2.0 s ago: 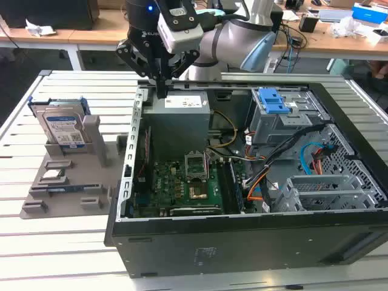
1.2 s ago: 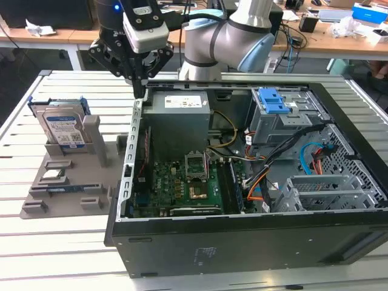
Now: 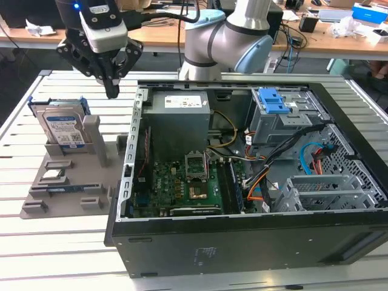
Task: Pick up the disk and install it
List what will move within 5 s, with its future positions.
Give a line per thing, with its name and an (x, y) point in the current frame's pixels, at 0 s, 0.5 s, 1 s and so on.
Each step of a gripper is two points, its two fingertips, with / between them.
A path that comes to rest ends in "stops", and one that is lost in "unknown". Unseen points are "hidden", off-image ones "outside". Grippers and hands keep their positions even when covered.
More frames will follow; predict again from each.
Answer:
black robot gripper: (110, 98)/(115, 98) (97, 98)/(103, 98) (85, 98)/(91, 98) (73, 98)/(78, 98) (61, 98)/(67, 97) (50, 98)/(55, 97) (39, 98)/(44, 97) (27, 98)/(32, 97) (21, 98)/(25, 97) outside outside

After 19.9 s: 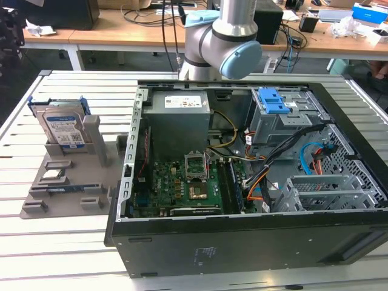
black robot gripper: (2, 86)/(17, 73) (8, 85)/(22, 72) (14, 83)/(28, 71) (20, 83)/(34, 71) (25, 83)/(38, 71) (33, 82)/(45, 70) (38, 82)/(49, 70) (41, 82)/(52, 70) (43, 85)/(54, 73) (42, 89)/(52, 77) (40, 94)/(50, 81)

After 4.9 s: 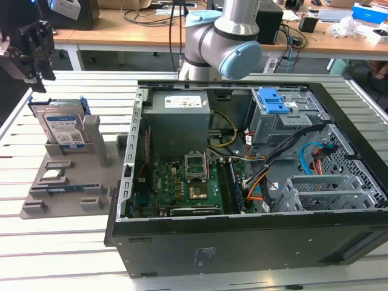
black robot gripper: (40, 93)/(50, 80) (42, 97)/(51, 84) (43, 102)/(52, 88) (45, 106)/(53, 93) (47, 110)/(54, 97) (49, 115)/(56, 102) (50, 118)/(57, 105) (52, 122)/(59, 109) (53, 124)/(60, 111) (54, 124)/(59, 114) (55, 123)/(58, 117)

